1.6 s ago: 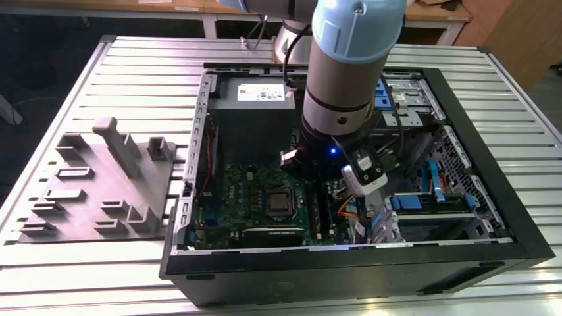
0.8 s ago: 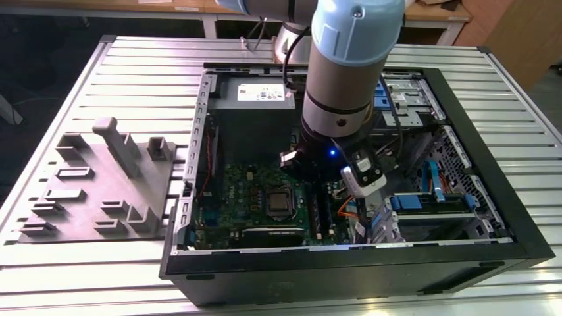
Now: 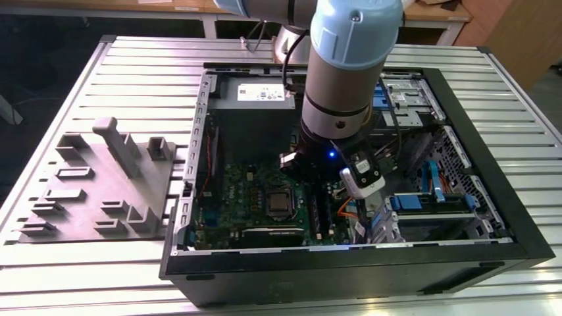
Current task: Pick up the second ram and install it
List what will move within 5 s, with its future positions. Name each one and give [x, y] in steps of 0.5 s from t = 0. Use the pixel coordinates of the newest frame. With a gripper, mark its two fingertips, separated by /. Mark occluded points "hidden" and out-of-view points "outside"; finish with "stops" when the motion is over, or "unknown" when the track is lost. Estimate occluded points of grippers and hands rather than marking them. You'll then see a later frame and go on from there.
gripper: [314, 191]/[313, 191] [314, 191]/[313, 191] [316, 191]/[311, 191] [317, 186]/[312, 186] [318, 181]/[313, 181] stops

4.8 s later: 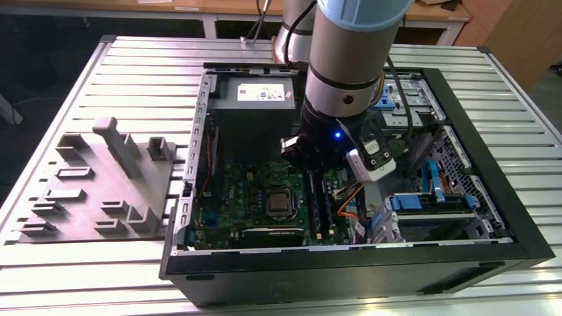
gripper: [317, 179]/[316, 179] [316, 175]/[316, 175] [315, 169]/[315, 169] [314, 167]/[314, 167] stops

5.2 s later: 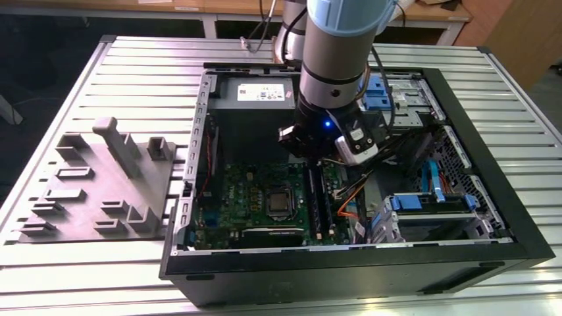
gripper: [311, 165]/[311, 165] [311, 166]/[311, 166] [311, 166]/[311, 166] [311, 167]/[311, 167] [311, 166]/[311, 166] [312, 163]/[311, 163] [312, 166]/[312, 166] [313, 174]/[313, 174] [314, 182]/[314, 182] [316, 191]/[316, 191] [317, 198]/[316, 198]

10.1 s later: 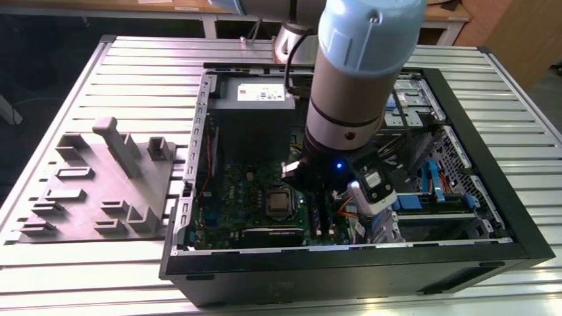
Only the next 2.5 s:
gripper: [318, 198]/[317, 198] [319, 192]/[319, 192] [320, 188]/[320, 188] [320, 185]/[320, 185] [319, 177]/[319, 177] [319, 177]/[319, 177]

